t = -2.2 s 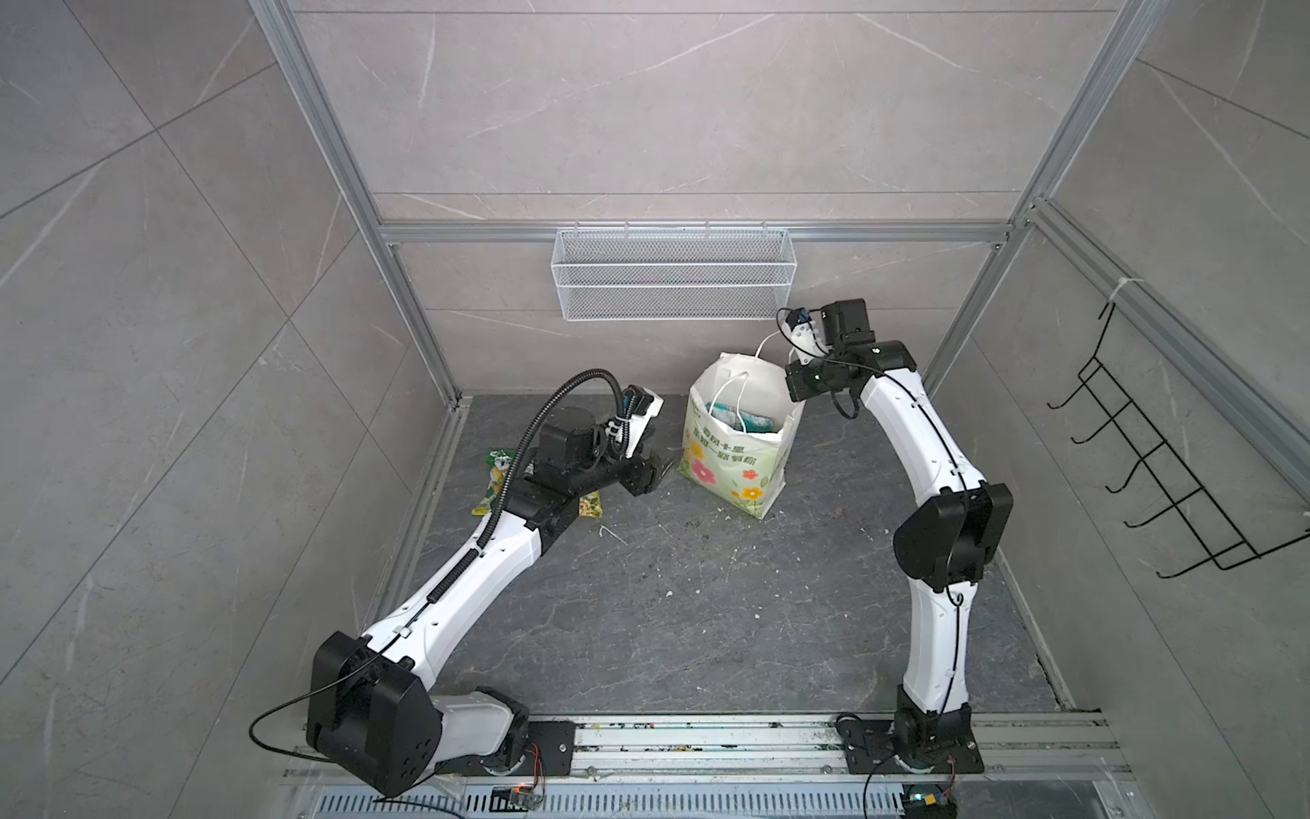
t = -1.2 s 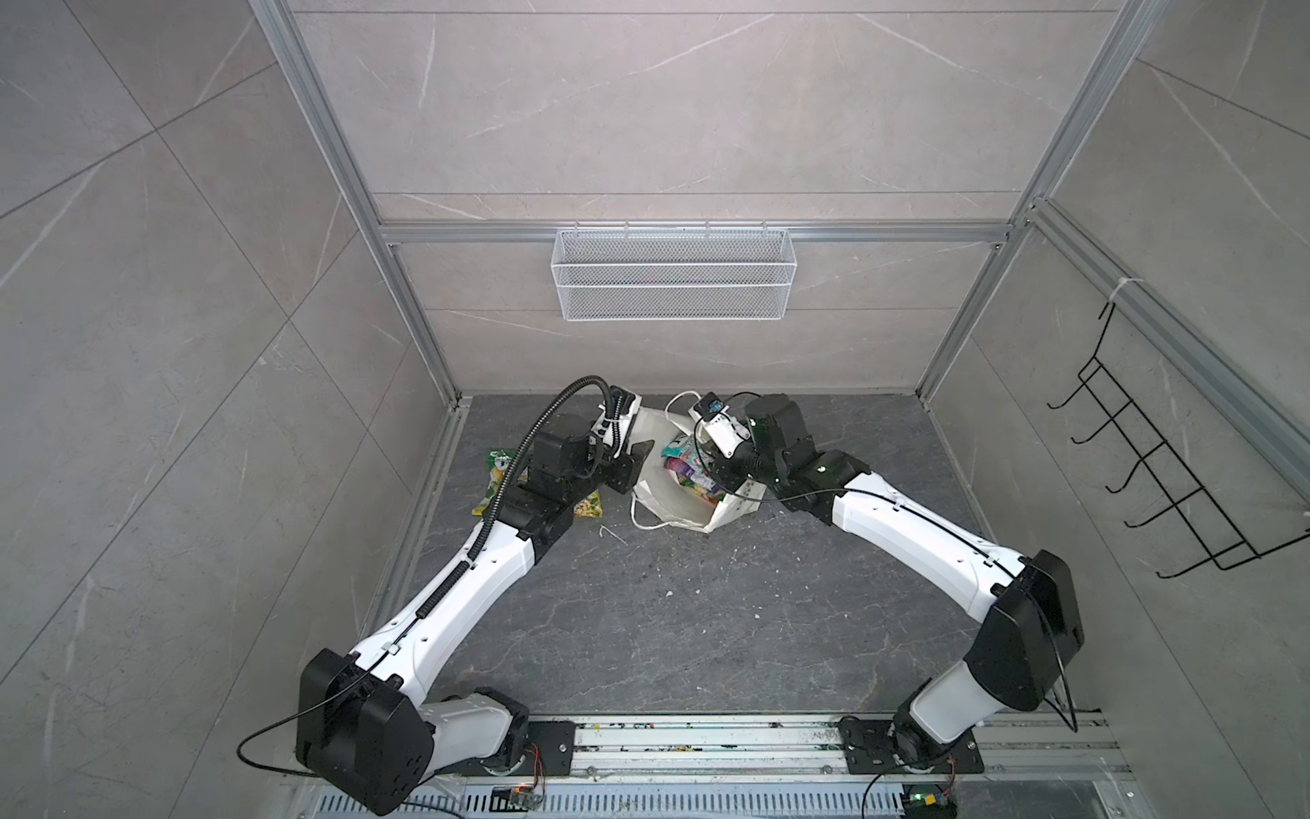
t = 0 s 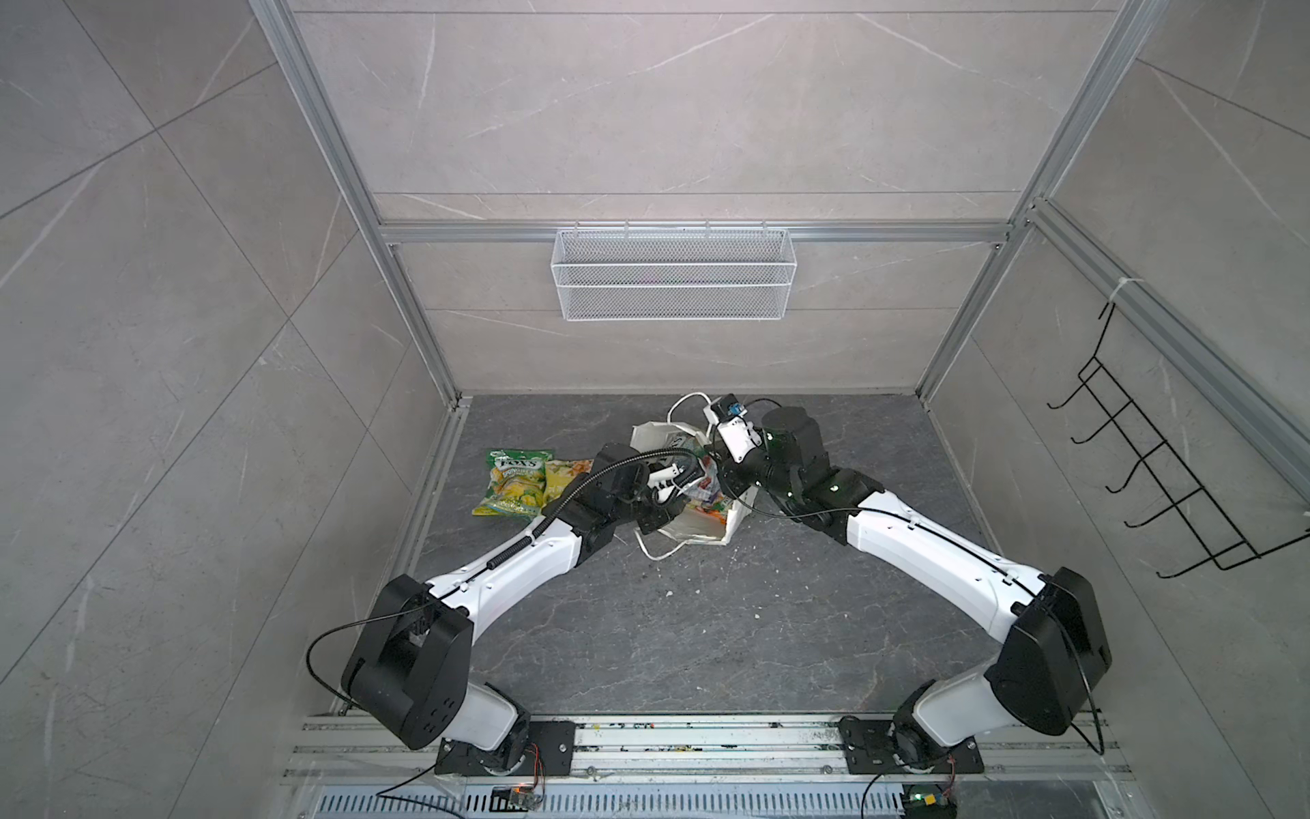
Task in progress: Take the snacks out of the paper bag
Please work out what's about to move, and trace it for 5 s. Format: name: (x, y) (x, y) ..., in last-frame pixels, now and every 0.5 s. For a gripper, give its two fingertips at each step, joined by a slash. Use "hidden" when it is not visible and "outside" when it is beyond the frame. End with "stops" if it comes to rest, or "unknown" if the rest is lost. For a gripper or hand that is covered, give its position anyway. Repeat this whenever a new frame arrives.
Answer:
white floral paper bag: (696, 481) (696, 481) (696, 481) (694, 483) (695, 486) (698, 486) (704, 484) (711, 483) (717, 484) (725, 484) (735, 480)
teal candy packet: (692, 459) (692, 457) (692, 457) (694, 458) (694, 462) (694, 463) (690, 457) (685, 450) (638, 430) (599, 420) (634, 465)
green and yellow candy packet: hidden hidden hidden hidden hidden (716, 498) (719, 496) (722, 494) (729, 497) (737, 500) (748, 500)
orange snack packet: (708, 502) (708, 504) (708, 506) (708, 506) (708, 509) (711, 510) (714, 510) (716, 510) (723, 514) (730, 517) (738, 514)
robot's left gripper: (677, 477)/(688, 501) (683, 481)/(691, 510) (689, 472)/(696, 498) (691, 470)/(692, 471) (684, 469)/(684, 469) (689, 467)/(689, 467) (684, 465)/(685, 466) (674, 450)/(674, 450) (599, 421)/(600, 421) (574, 423)/(575, 424) (621, 470)/(622, 471)
robot's right gripper: (706, 448)/(707, 448) (709, 448)/(710, 447) (711, 446)/(712, 445) (715, 449)/(716, 449) (716, 447)/(717, 447) (720, 444)/(721, 443) (729, 438)/(730, 437) (737, 434)/(738, 433) (751, 433)/(752, 432) (760, 431)/(761, 430) (777, 427)/(778, 427)

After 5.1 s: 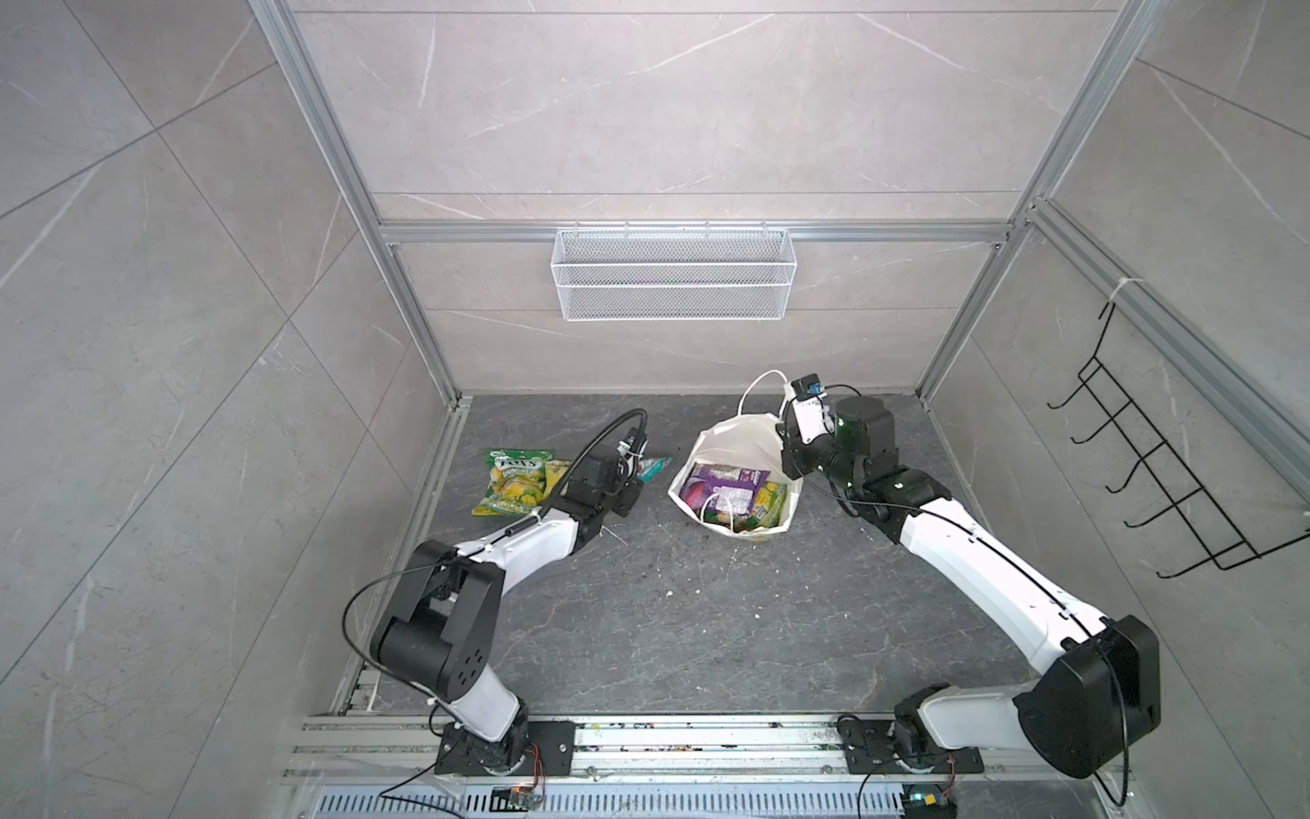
robot's left gripper: (627, 472)/(628, 472) (646, 457)/(646, 458) (641, 461)/(652, 471) (628, 423)/(666, 447) (611, 421)/(645, 429) (625, 455)/(659, 460) (629, 465)/(660, 468) (625, 469)/(649, 471) (617, 472)/(640, 476) (612, 469)/(637, 476) (610, 436)/(635, 442)

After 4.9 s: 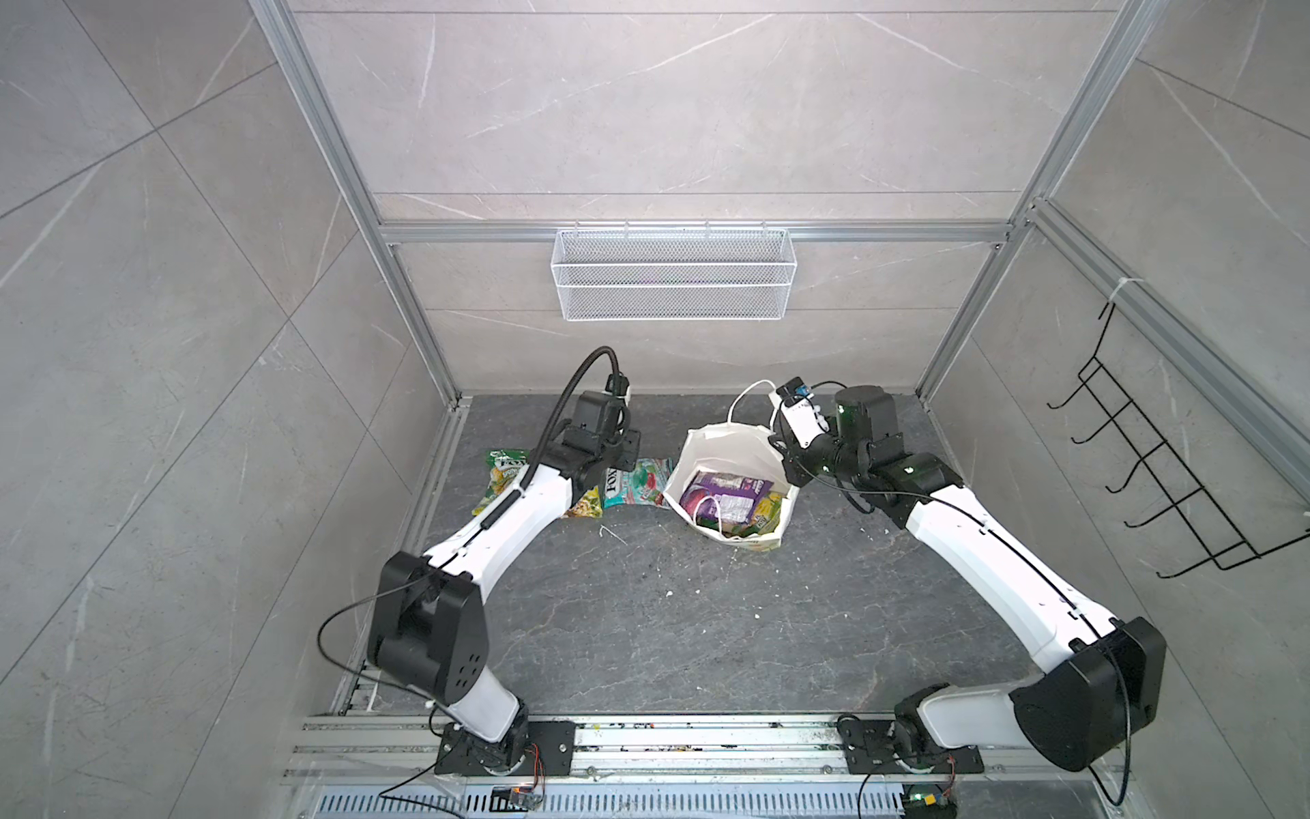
white floral paper bag: (731, 485) (737, 489) (738, 488) (748, 480) (764, 473) (751, 491) (745, 497) stops
purple candy packet: (725, 498) (727, 495) (729, 495) (743, 490) (757, 481) (748, 487) (743, 491) stops
robot's left gripper: (610, 435)/(635, 440) (638, 498)/(653, 505) (661, 549)/(667, 551) (714, 524)/(719, 526) (724, 501)/(731, 504) (665, 491)/(676, 496) (678, 451)/(691, 463) (710, 468)/(719, 478) (678, 474)/(688, 480) (676, 480)/(689, 491) (703, 473)/(712, 485)
robot's right gripper: (770, 440)/(771, 440) (761, 461)/(762, 461) (761, 458)/(762, 457) (770, 450)/(771, 449) (789, 439)/(790, 438) (761, 472)/(762, 471) (755, 486)/(756, 485) (758, 476)/(759, 475) (755, 475)/(756, 474) (745, 485)/(746, 484) (745, 482)/(746, 481)

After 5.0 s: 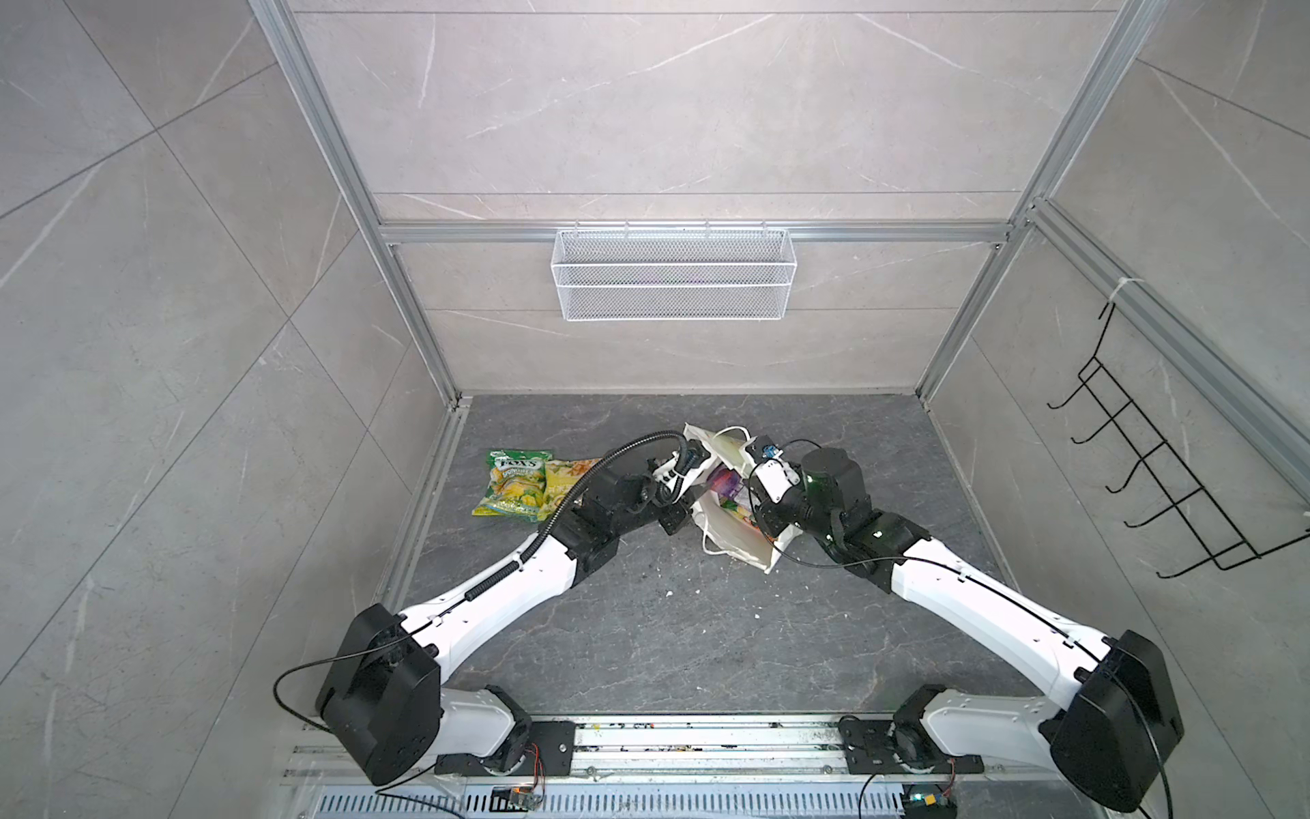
robot's left gripper: (702, 473)/(712, 485) (724, 480)/(724, 481) (743, 477)/(743, 478) (735, 499)/(735, 500) (728, 506)/(729, 508) (724, 494)/(735, 509) (728, 485)/(748, 514) (742, 480)/(755, 498) (749, 488)/(749, 489) (740, 491)/(740, 491) (734, 482)/(735, 483)
robot's right gripper: (745, 482)/(746, 481) (747, 478)/(748, 477) (750, 475)/(751, 475) (751, 470)/(752, 470) (749, 467)/(750, 466) (747, 466)/(748, 465) (747, 464)/(748, 463) (754, 461)/(755, 460) (759, 463)/(760, 462) (763, 459)/(764, 458) (770, 453)/(772, 453)

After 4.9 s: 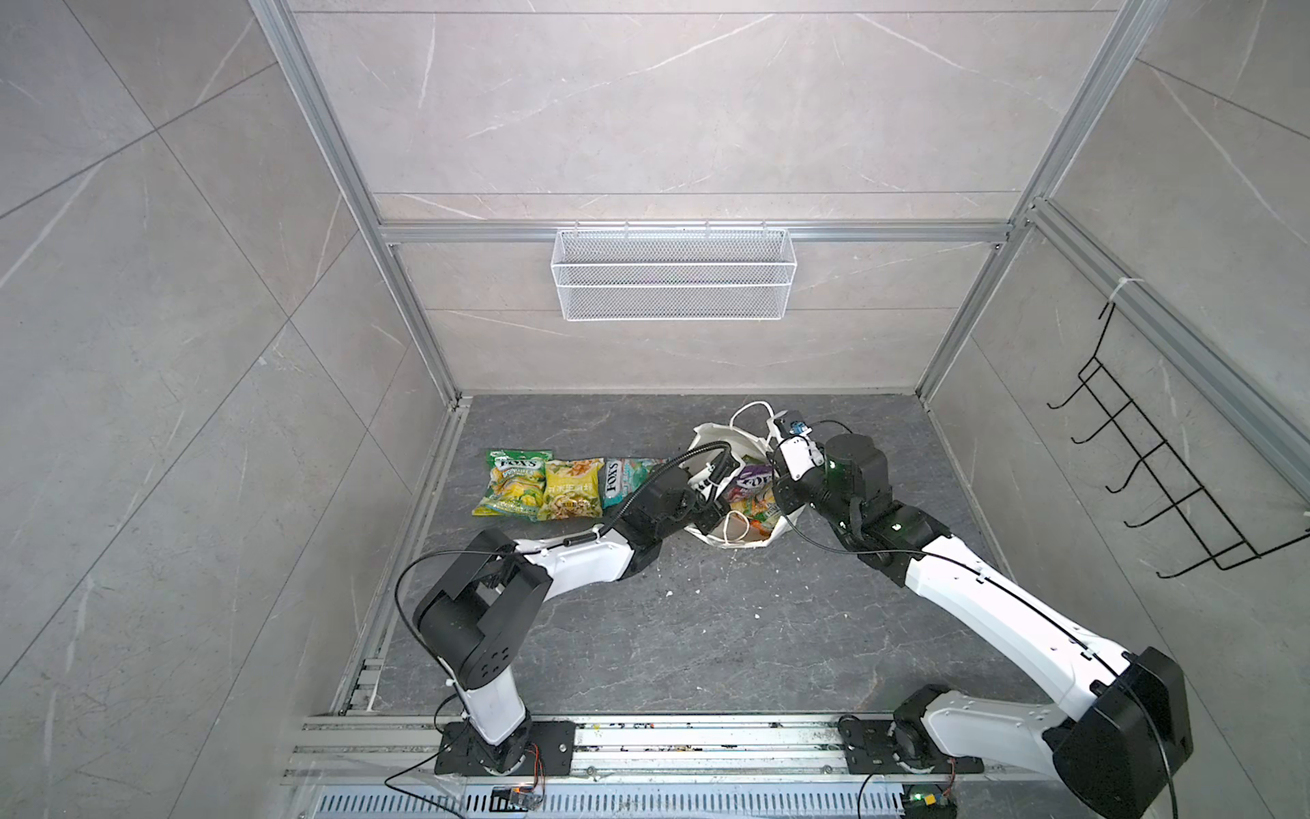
purple candy packet: (749, 483) (743, 479) (723, 474) (688, 483) (612, 528) (608, 566) (605, 578) (603, 590) (599, 595) (586, 592) (576, 592)
robot's left gripper: (735, 483)/(735, 483) (728, 469)/(728, 470) (714, 459)/(714, 460) (648, 454)/(649, 455) (603, 513)/(603, 513) (596, 545)/(597, 545) (557, 556)/(582, 554) (583, 553)/(623, 551) (580, 591)/(621, 586) (572, 583)/(606, 583) (542, 558)/(577, 562)

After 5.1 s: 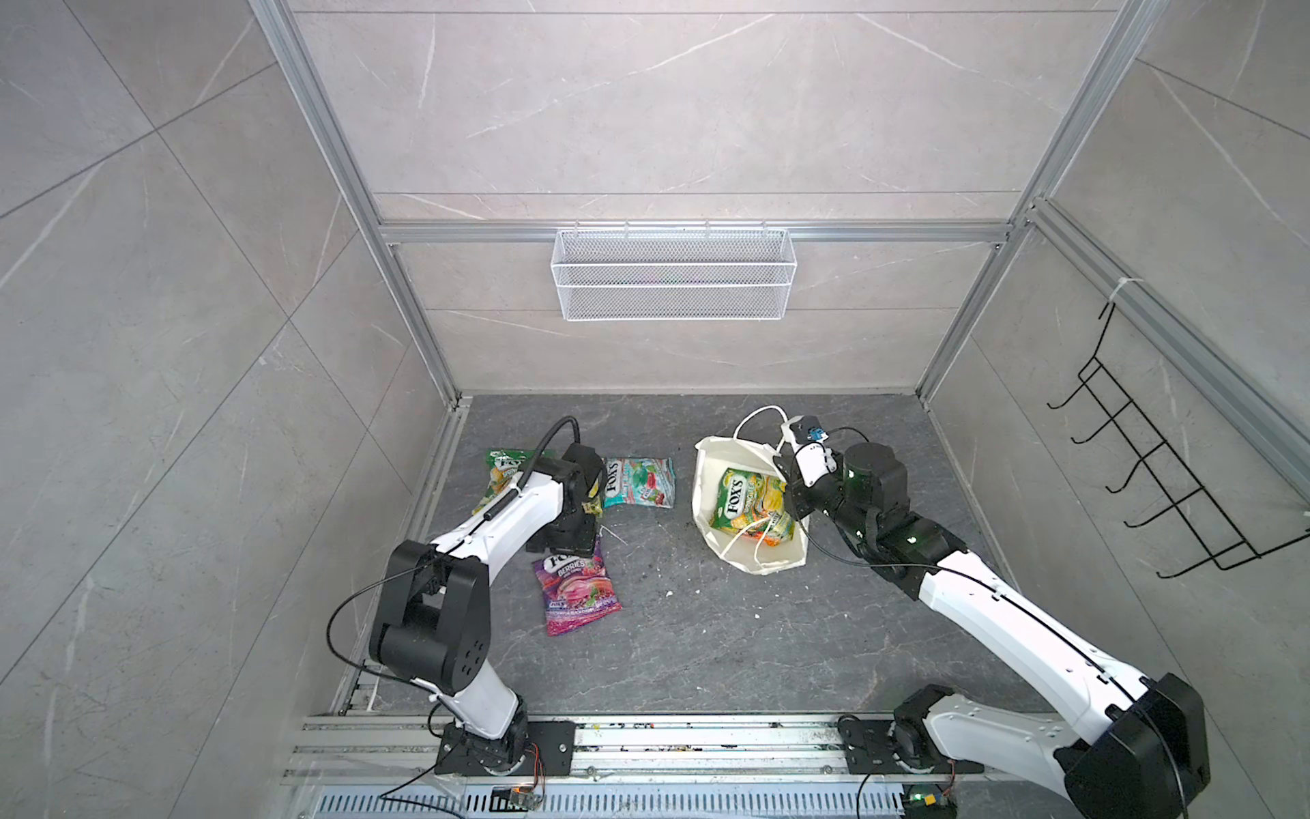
purple candy packet: (575, 592) (575, 592) (573, 590) (557, 586) (540, 581) (527, 580) (521, 581) (518, 581) (509, 580) (493, 575) (487, 571)
robot's left gripper: (545, 551)/(581, 554) (640, 585)/(645, 585) (613, 607)/(617, 607) (559, 595)/(564, 595) (590, 567)/(596, 567) (569, 569)/(572, 569) (546, 563)/(561, 560) (573, 590)/(574, 590) (537, 595)/(538, 594) (533, 577)/(534, 577) (529, 560)/(529, 560)

